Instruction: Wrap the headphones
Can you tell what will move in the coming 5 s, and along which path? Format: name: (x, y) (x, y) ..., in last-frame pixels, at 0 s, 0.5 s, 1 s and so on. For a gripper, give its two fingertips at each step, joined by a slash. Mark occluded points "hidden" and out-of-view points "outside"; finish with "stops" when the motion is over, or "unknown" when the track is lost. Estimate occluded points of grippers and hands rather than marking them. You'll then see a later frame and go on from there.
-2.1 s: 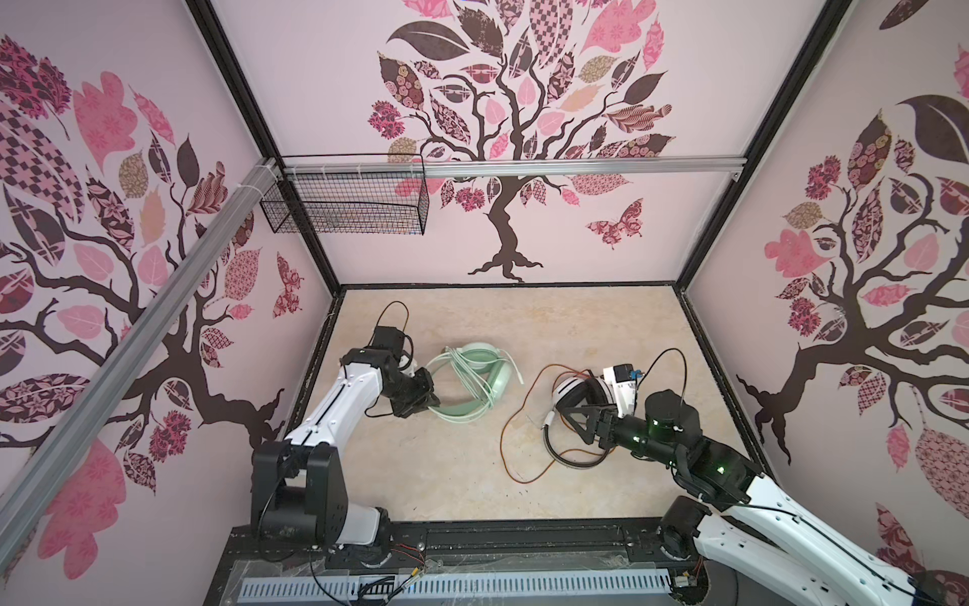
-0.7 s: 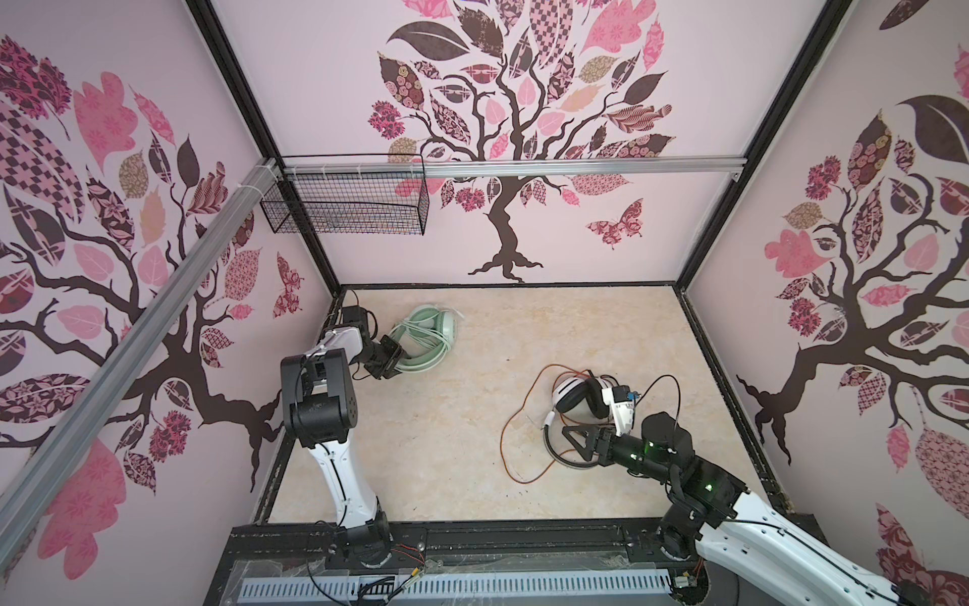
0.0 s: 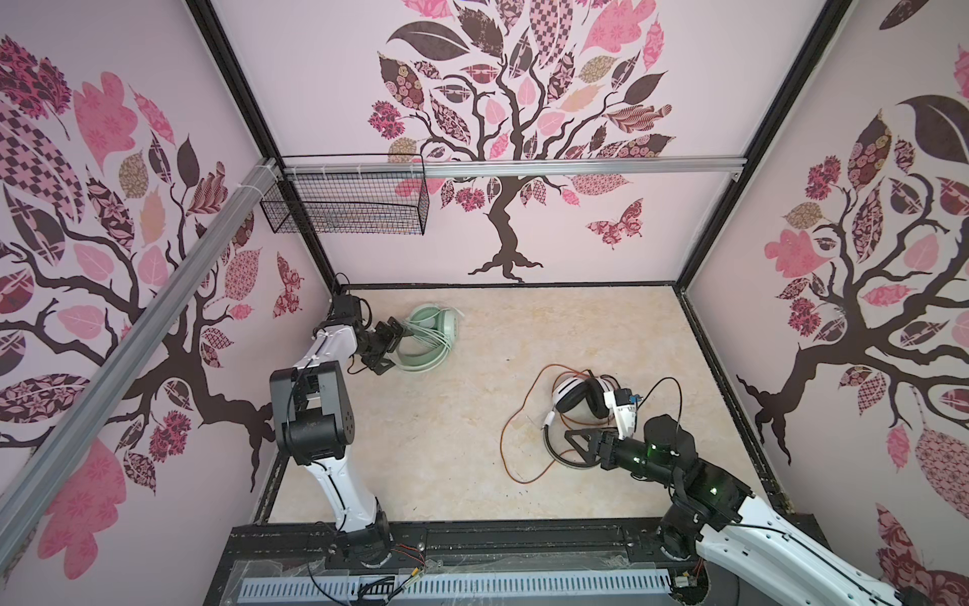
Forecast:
white and black headphones with red cable: (580, 417) (580, 417) (580, 417) (580, 417) (580, 417) (577, 413) (573, 408) (569, 403) (565, 401) (561, 400) (557, 398)
robot's left gripper: (395, 361)/(411, 333) (396, 363)/(411, 336) (388, 359)/(399, 331) (400, 334)/(424, 314) (423, 392)/(454, 386) (426, 397)/(457, 391) (428, 397)/(459, 392) (429, 397)/(459, 392) (467, 427)/(497, 424) (479, 436)/(509, 426) (495, 445)/(526, 429)
robot's right gripper: (565, 434)/(581, 433) (567, 435)/(582, 433) (567, 435)/(583, 434) (585, 408)/(614, 411) (600, 398)/(632, 406) (585, 397)/(618, 402) (585, 381)/(601, 383) (587, 388)/(614, 393) (588, 387)/(613, 391) (590, 393)/(604, 400) (589, 405)/(600, 417)

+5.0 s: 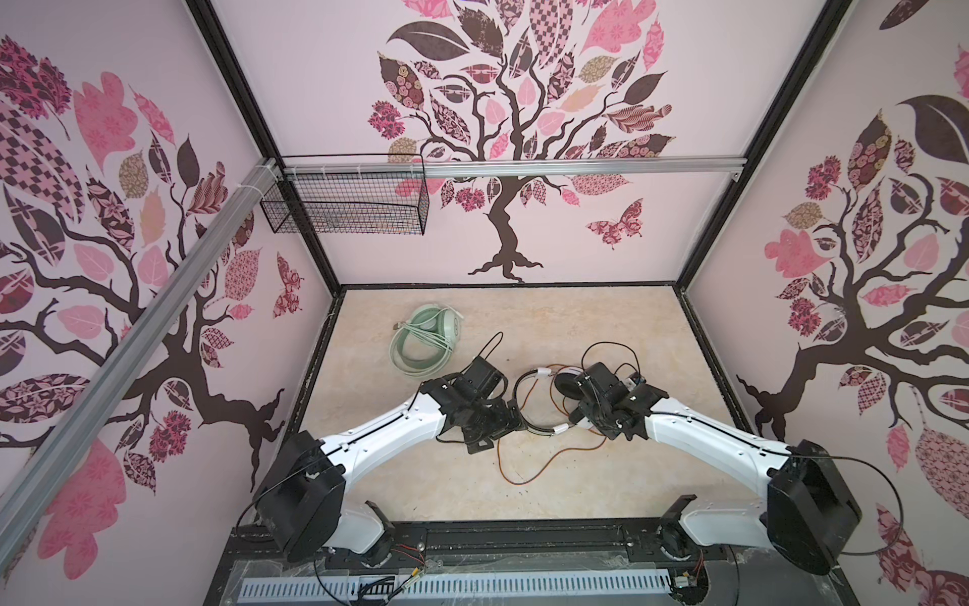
white and black headphones with red cable: (557, 398) (560, 398) (568, 397) (574, 386) (567, 389) (554, 399) (540, 418) (528, 433) (527, 433) (529, 426) (525, 405)
robot's left gripper: (495, 445)/(526, 429) (512, 446)/(541, 424) (535, 436)/(554, 419) (534, 428)/(553, 416) (538, 416)/(539, 416) (494, 418)/(495, 417) (479, 435)/(480, 435) (480, 435)/(482, 435) (474, 429)/(511, 432) (474, 431)/(507, 433) (470, 421)/(504, 417)
robot's right gripper: (589, 405)/(600, 417) (593, 404)/(603, 416) (604, 403)/(615, 415) (605, 388)/(617, 399) (597, 389)/(609, 399) (577, 386)/(605, 386) (542, 428)/(567, 412) (536, 431)/(557, 418) (546, 423)/(559, 416) (551, 417)/(565, 412) (549, 403)/(563, 399)

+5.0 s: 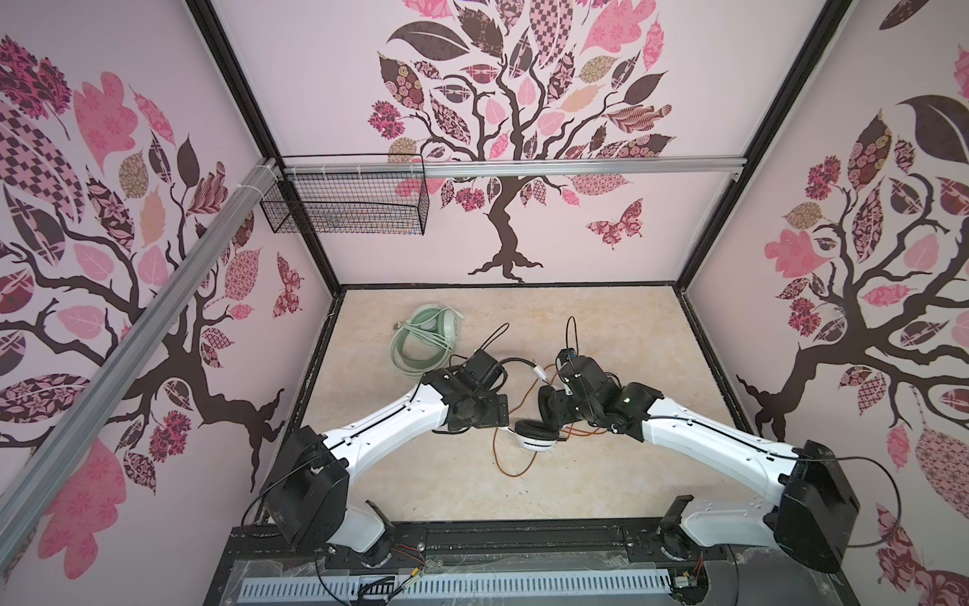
robot's left gripper: (470, 421)/(504, 417) (466, 388)/(501, 380) (468, 403)/(492, 395) (474, 408)/(491, 402) (470, 398)/(493, 392) (474, 392)/(492, 388) (480, 396)/(491, 393) (475, 397)/(487, 395) (474, 394)/(485, 393) (478, 392)/(479, 392) (484, 399)/(485, 399)

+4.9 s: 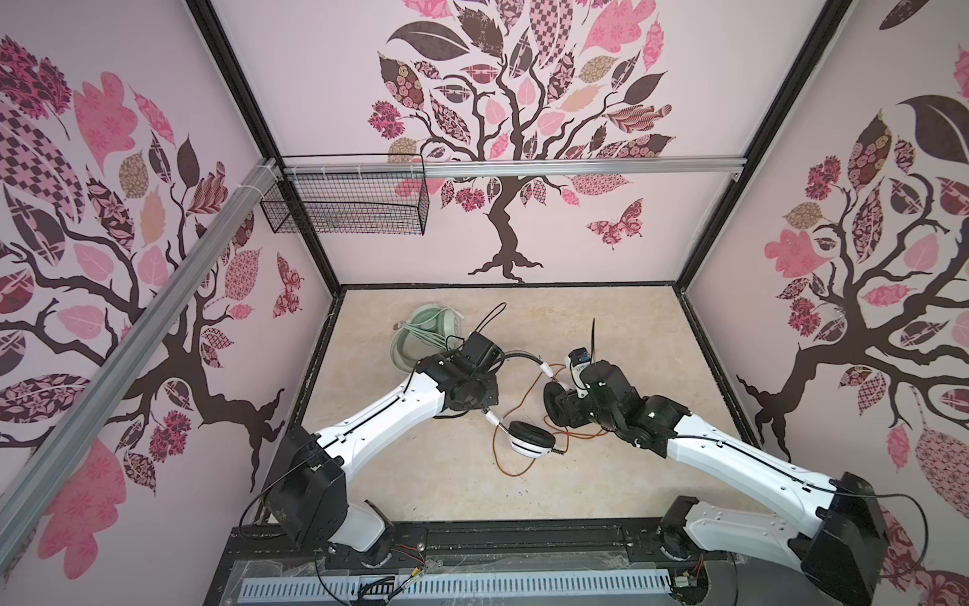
white and black headphones with red cable: (527, 403) (524, 403) (522, 402) (520, 402) (508, 394) (485, 396) (488, 391) (491, 385) (515, 409) stops
robot's left gripper: (484, 397)/(485, 397) (480, 397)/(481, 397) (474, 393)/(475, 393) (474, 395)/(475, 394) (465, 391)/(466, 391) (441, 393)/(442, 393) (439, 397)/(440, 396) (439, 392)/(440, 391) (474, 422)/(475, 421) (481, 427)/(484, 426) (464, 419)/(490, 413)
robot's right gripper: (558, 398)/(572, 394) (554, 405)/(567, 400) (554, 406)/(567, 401) (553, 402)/(566, 397) (545, 399)/(571, 390) (567, 402)/(598, 393) (582, 424)/(605, 427) (572, 422)/(592, 422) (574, 412)/(596, 411) (572, 406)/(596, 404) (571, 403)/(595, 401)

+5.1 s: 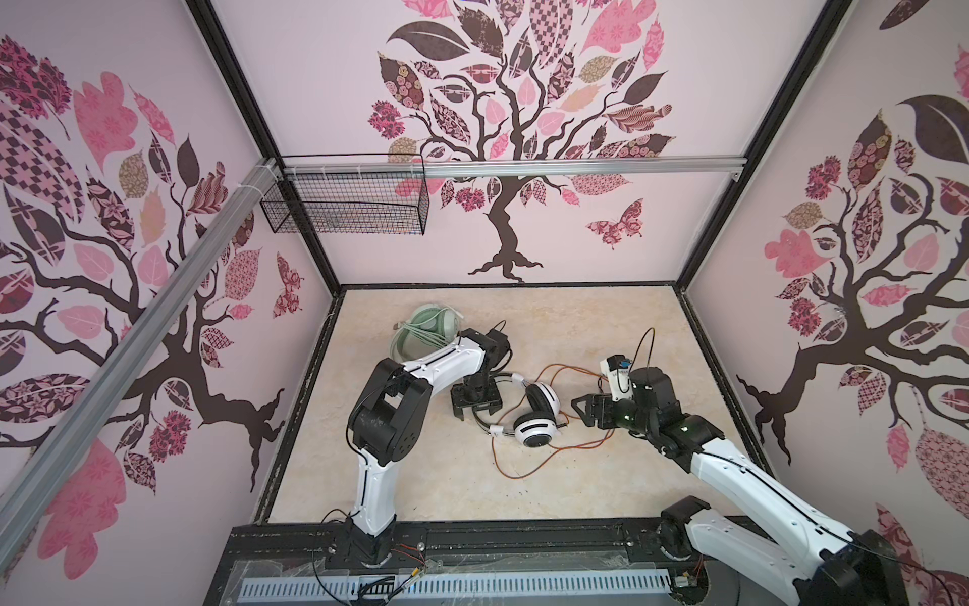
white and black headphones with red cable: (519, 411) (516, 399) (509, 378) (503, 358) (506, 334) (493, 310) (477, 295) (477, 291) (484, 294) (495, 300) (507, 297)
robot's left gripper: (463, 418)/(488, 413) (470, 419)/(477, 417) (470, 418)/(471, 418) (452, 363)/(453, 363) (455, 349)/(455, 348) (442, 330)/(443, 330) (430, 319)/(431, 318) (430, 319)/(431, 319) (431, 320)/(432, 319) (453, 332)/(453, 332) (467, 329)/(467, 329)
robot's right gripper: (571, 403)/(595, 401) (572, 403)/(595, 401) (575, 403)/(599, 400) (564, 397)/(583, 393) (548, 396)/(565, 390) (555, 397)/(573, 392) (558, 405)/(563, 402) (558, 394)/(569, 390) (555, 385)/(557, 384) (551, 375)/(552, 375) (517, 385)/(518, 385)

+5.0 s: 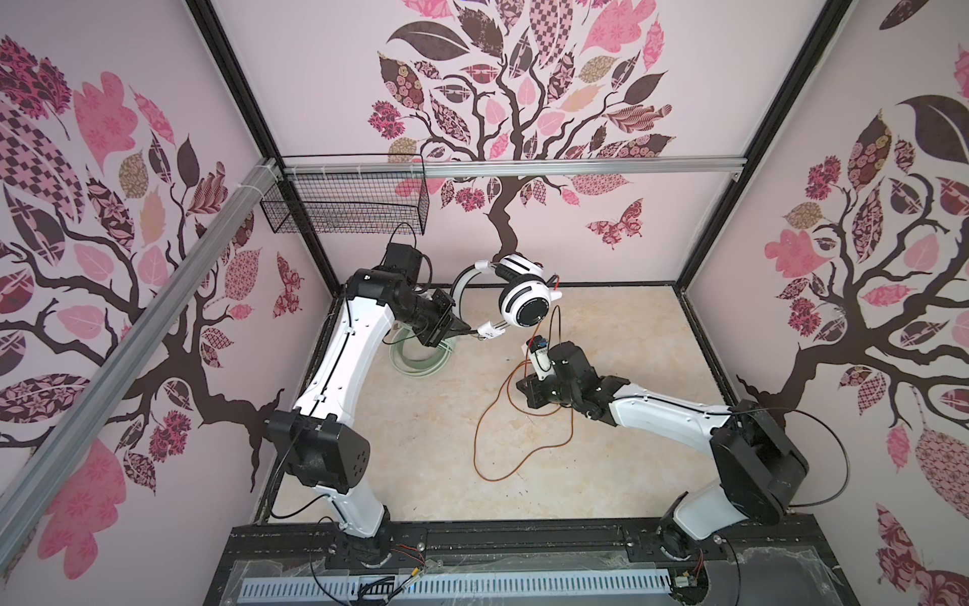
white and black headphones with red cable: (507, 297) (503, 311) (495, 320) (504, 309) (509, 298) (513, 286) (512, 285) (504, 306) (498, 331) (504, 346) (506, 353)
robot's left gripper: (467, 329)/(467, 329) (462, 338)/(463, 337) (444, 343)/(445, 343) (459, 332)/(460, 331) (458, 330)/(458, 329) (490, 332)/(490, 332) (495, 332)/(495, 331) (471, 338)/(471, 337) (451, 351)/(452, 350) (454, 357)/(455, 356) (455, 359)/(456, 359)
robot's right gripper: (517, 385)/(518, 385) (505, 406)/(507, 405) (518, 402)/(519, 401) (537, 430)/(539, 429) (565, 406)/(567, 405) (549, 389)/(550, 388) (522, 380)/(523, 379) (510, 396)/(512, 395) (516, 369)/(518, 368) (531, 350)/(532, 349) (542, 349)/(544, 347)

